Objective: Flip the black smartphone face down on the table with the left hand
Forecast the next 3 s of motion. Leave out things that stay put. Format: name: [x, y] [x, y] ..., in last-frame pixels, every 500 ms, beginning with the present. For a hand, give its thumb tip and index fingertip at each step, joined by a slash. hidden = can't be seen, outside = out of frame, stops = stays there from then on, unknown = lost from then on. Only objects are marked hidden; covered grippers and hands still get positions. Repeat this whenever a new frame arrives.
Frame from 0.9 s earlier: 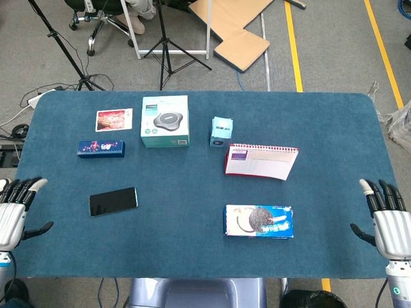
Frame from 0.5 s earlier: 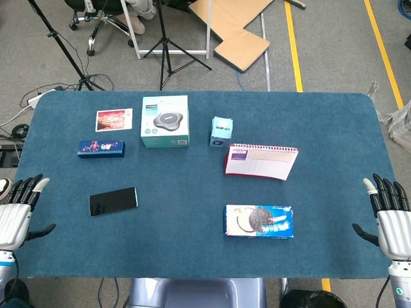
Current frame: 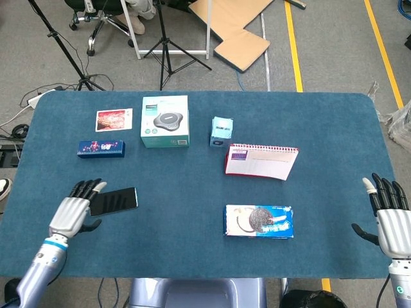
black smartphone: [114, 201] [114, 201] [114, 201] [115, 199] [113, 199] [124, 213] [132, 206]
left robot hand: [101, 220]/[106, 183] [113, 218]/[118, 182] [116, 213]/[120, 180] [118, 210]/[122, 182] [114, 209]/[124, 188] [123, 220]/[137, 207] [132, 206]/[146, 197]
right robot hand: [353, 225]/[363, 178] [357, 223]/[371, 178] [360, 223]/[375, 177] stops

